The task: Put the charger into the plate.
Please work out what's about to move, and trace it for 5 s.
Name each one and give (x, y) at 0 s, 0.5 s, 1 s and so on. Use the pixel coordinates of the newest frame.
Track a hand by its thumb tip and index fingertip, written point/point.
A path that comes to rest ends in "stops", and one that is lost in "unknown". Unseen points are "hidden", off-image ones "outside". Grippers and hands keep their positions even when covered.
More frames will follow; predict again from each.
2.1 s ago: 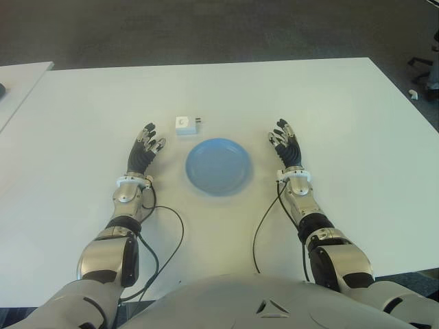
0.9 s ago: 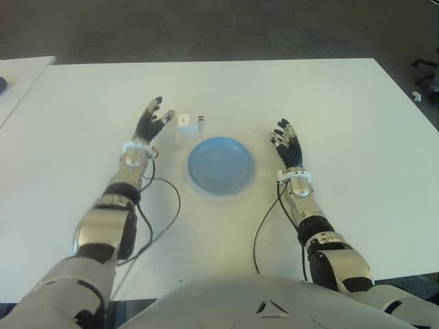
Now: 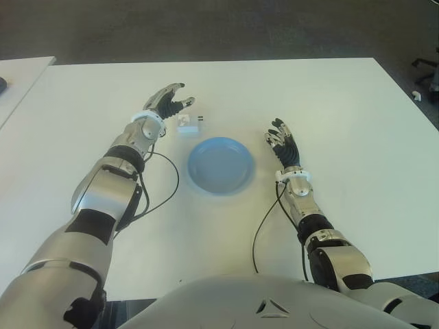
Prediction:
white charger: (187, 125) (187, 125) (187, 125) (187, 125) (187, 125) (187, 125) (187, 126) (184, 128) (173, 132) (159, 137) (145, 143)
left robot hand: (193, 99)/(184, 85) (204, 112)/(201, 87) (200, 124)/(202, 95) (203, 134)/(202, 107) (204, 137)/(200, 112) (205, 131)/(198, 109) (205, 130)/(197, 109) (198, 138)/(195, 115) (185, 145)/(186, 122) (171, 151)/(173, 127) (156, 157)/(160, 133)
right robot hand: (266, 134)/(276, 119) (265, 135)/(274, 119) (265, 136)/(275, 120) (268, 137)/(277, 121) (271, 138)/(280, 123) (272, 140)/(282, 124) (274, 141)/(283, 126) (275, 143)/(285, 127) stops

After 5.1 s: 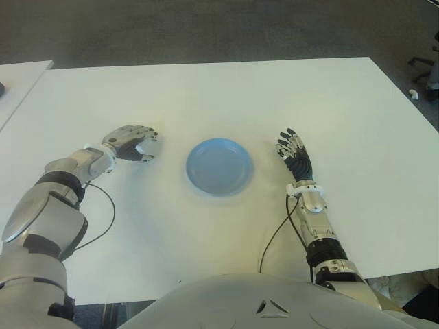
white charger: (143, 144) (147, 150) (152, 156) (159, 162) stops
left robot hand: (153, 158)/(158, 134) (157, 163)/(162, 138) (161, 168)/(168, 141) (167, 176)/(175, 148) (171, 180)/(179, 149) (174, 163)/(180, 131) (177, 149)/(183, 118) (177, 149)/(185, 119) (172, 155)/(182, 126) (167, 160)/(177, 134) (166, 162)/(175, 136)

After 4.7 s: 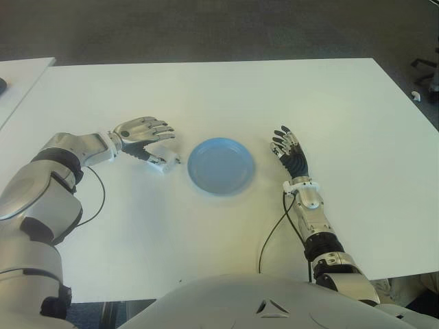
left robot hand: (166, 162)/(175, 136) (166, 162)/(174, 136) (166, 164)/(175, 139) (166, 165)/(175, 140) (164, 165)/(175, 140) (161, 165)/(174, 139) (160, 164)/(174, 137) (160, 163)/(173, 136) (160, 162)/(173, 134) (160, 161)/(173, 133) (161, 158)/(166, 129)

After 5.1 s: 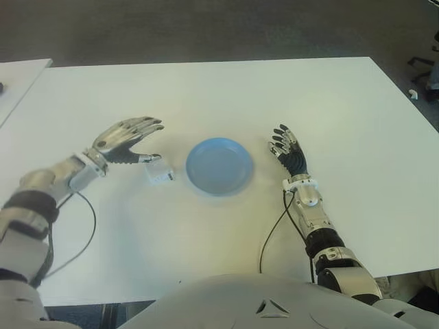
left robot hand: (161, 157)/(164, 127) (158, 162)/(152, 138) (162, 158)/(157, 133) (162, 159)/(157, 134) (165, 162)/(160, 137) (167, 165)/(163, 139) (171, 168)/(166, 143) (174, 170)/(168, 145) (176, 168)/(165, 140) (175, 167)/(162, 138) (169, 170)/(158, 141)

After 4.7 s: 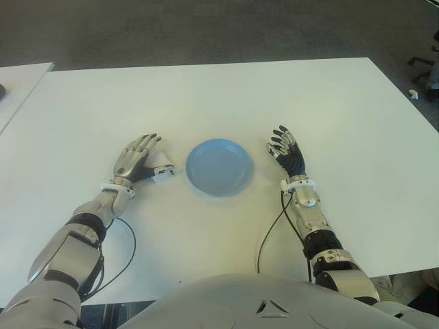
white charger: (159, 167) (152, 171) (144, 175) (139, 183) (135, 188) stops
left robot hand: (174, 167)/(161, 138) (166, 171)/(155, 142) (159, 177)/(150, 147) (156, 183)/(150, 152) (154, 183)/(149, 151) (157, 178)/(149, 145) (158, 175)/(150, 143) (154, 169)/(145, 136) (150, 163)/(140, 130) (151, 158)/(142, 125) (156, 155)/(148, 122)

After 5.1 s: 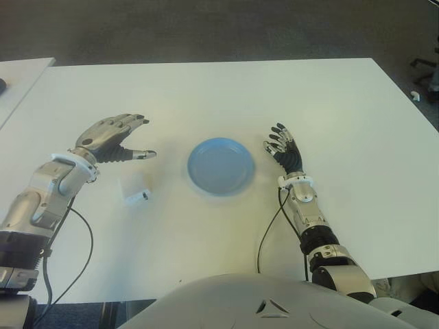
white charger: (135, 188) (135, 188) (135, 188) (135, 188) (135, 188) (135, 188) (135, 188) (135, 188) (134, 189) (139, 186) (144, 183)
left robot hand: (156, 154)/(149, 121) (156, 159)/(150, 127) (156, 165)/(150, 132) (156, 168)/(151, 136) (157, 168)/(151, 136) (156, 168)/(151, 136) (156, 168)/(150, 136) (155, 167)/(150, 136) (151, 175)/(138, 147) (156, 175)/(141, 145) (162, 173)/(147, 140)

